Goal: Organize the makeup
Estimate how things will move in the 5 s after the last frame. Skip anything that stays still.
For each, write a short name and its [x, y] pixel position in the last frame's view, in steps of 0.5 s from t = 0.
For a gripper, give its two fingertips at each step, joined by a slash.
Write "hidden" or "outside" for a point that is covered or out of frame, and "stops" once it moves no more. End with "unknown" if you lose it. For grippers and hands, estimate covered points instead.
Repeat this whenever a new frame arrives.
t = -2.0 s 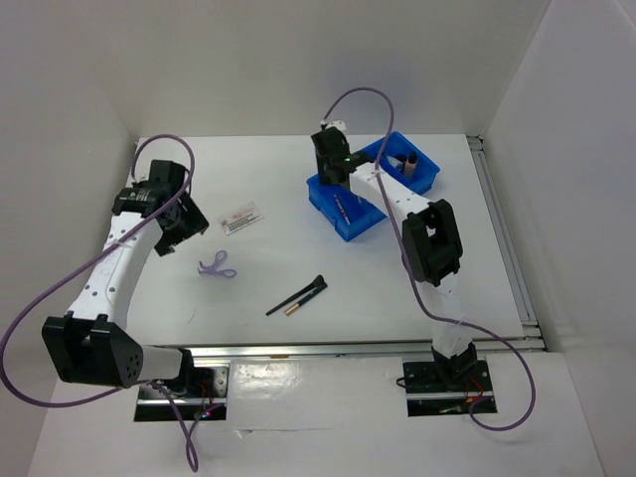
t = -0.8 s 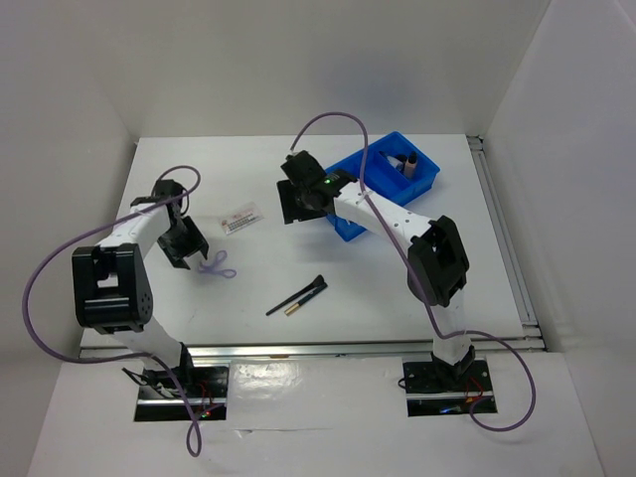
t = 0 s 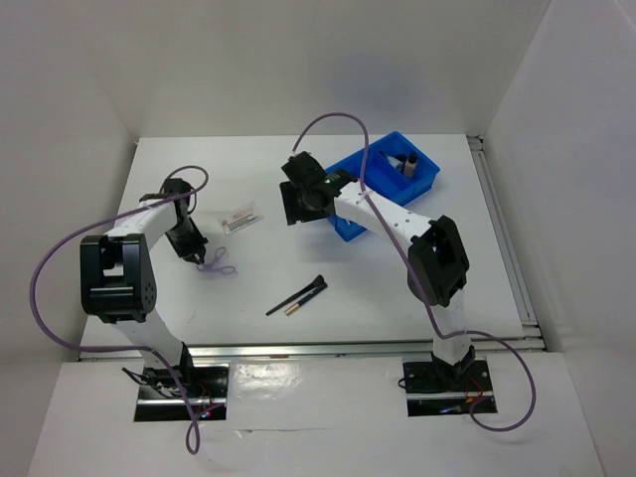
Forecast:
purple eyelash curler: [217, 263] [249, 223] [302, 182] [350, 174] [369, 177] [367, 195] hidden hidden [367, 201] stops
dark makeup brush with gold end: [306, 299] [306, 299] [306, 299] [306, 299] [306, 299] [306, 299] [306, 299] [306, 299] [306, 299] [313, 300] [323, 303]
robot's left gripper: [199, 262]/[200, 261] [213, 226]/[215, 225] [306, 166]/[308, 165] [359, 157]/[361, 156] [358, 165]/[360, 165] [351, 166]/[372, 164] [275, 138]/[303, 134] [196, 188]/[230, 179] [196, 197]/[230, 188] stops
robot's right gripper: [292, 221]/[312, 217] [309, 214]/[329, 212] [380, 221]/[402, 231] [397, 247]/[416, 262] [397, 263]/[415, 278] [393, 262]/[412, 275] [363, 251]/[384, 260] [316, 284]/[334, 288] [308, 286]/[324, 290] [310, 287]/[322, 291] [325, 290]/[328, 291]

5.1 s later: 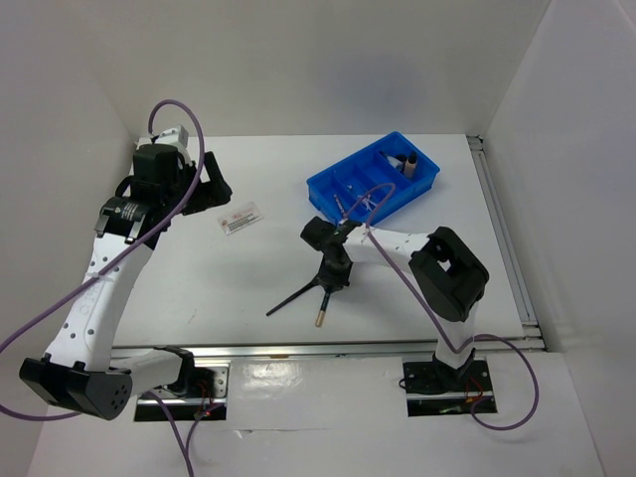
dark makeup brush with gold end: [325, 303] [341, 235] [351, 188] [350, 189] [345, 202] stops
long black makeup brush: [296, 294] [296, 294] [296, 294] [296, 294] [296, 294] [296, 294] [296, 294] [292, 294] [292, 285] [306, 241] [327, 164]
robot's left gripper: [195, 198]/[229, 189] [195, 196]/[229, 187] [190, 197]/[222, 185] [196, 196]/[226, 184] [196, 195]/[227, 183] [184, 195]/[217, 182] [183, 206]/[217, 194] stops
robot's right gripper: [329, 288]/[332, 289] [339, 216]/[343, 216] [352, 156]/[356, 156] [348, 163]/[351, 163] [332, 178]/[350, 175] [311, 198]/[332, 197] [298, 278]/[320, 280] [294, 288]/[313, 290] [295, 282]/[298, 282] [301, 213]/[303, 213] [331, 150]/[333, 149]

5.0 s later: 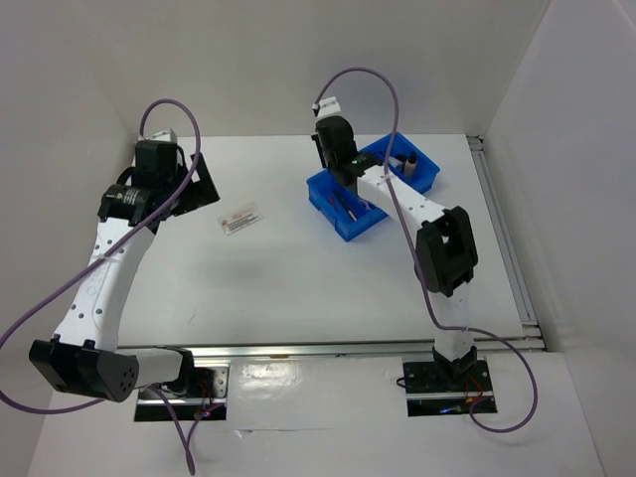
long black makeup brush: [327, 164] [330, 190] [334, 202] [335, 204] [335, 204] [335, 204] [335, 204] [335, 204] hidden hidden hidden
robot's left gripper: [180, 205]/[214, 193] [179, 205]/[213, 192] [179, 204]/[214, 192] [186, 217]/[218, 205] [203, 219]/[218, 209] [215, 204]/[215, 204] [220, 217]/[220, 217] [219, 222]/[219, 222] [202, 211]/[209, 207] [221, 207]/[251, 205] [230, 219]/[259, 222]
robot's right gripper: [331, 150]/[333, 150] [337, 181]/[339, 180] [327, 175]/[348, 166] [261, 168]/[285, 158] [258, 209]/[283, 201] [264, 217]/[290, 209] [269, 219]/[295, 211] [259, 206]/[287, 205] [246, 231]/[273, 229] [269, 229]/[298, 227] [314, 220]/[347, 222]

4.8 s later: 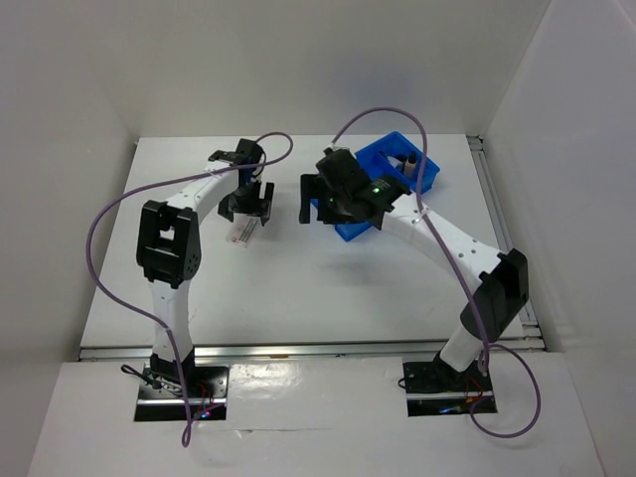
clear false eyelash box: [242, 228] [242, 228] [246, 229] [262, 223] [293, 204] [300, 196] [300, 190] [300, 190] [299, 190] stops
robot's left gripper: [233, 220]/[262, 223] [230, 224]/[259, 228] [237, 228]/[261, 230] [253, 225]/[274, 225] [289, 211]/[300, 207] [300, 199]/[304, 194] [302, 192]/[303, 186] stops
robot's right gripper: [302, 217]/[334, 218] [317, 222]/[350, 224] [318, 222]/[351, 224] [320, 210]/[350, 214] [312, 184]/[334, 186] [322, 171]/[331, 169] [321, 175]/[326, 172] [307, 174]/[311, 173] [302, 174]/[304, 174] [299, 171]/[301, 171] [295, 168]/[300, 169]

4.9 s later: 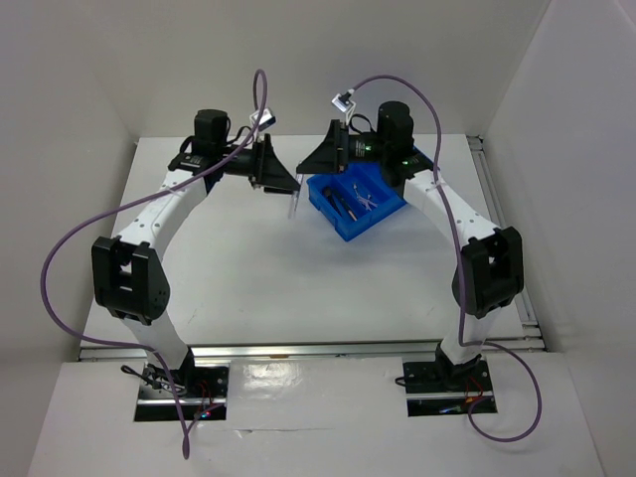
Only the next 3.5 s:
clear false eyelash box: [295, 192] [293, 179] [326, 164] [374, 169] [387, 174] [384, 177] [379, 178] [378, 178]
robot's left gripper: [299, 193]/[299, 188] [288, 191]/[291, 184] [257, 179]/[267, 169] [248, 186]/[264, 175] [247, 189]/[264, 177] [248, 192]/[265, 179] [248, 192]/[265, 180] [217, 201]/[245, 193]
robot's right gripper: [296, 169]/[300, 170] [295, 155]/[307, 158] [330, 136]/[353, 137] [367, 149]/[391, 146] [385, 151]/[407, 149] [371, 154]/[400, 149] [371, 148]/[383, 146] [416, 156]/[448, 169]

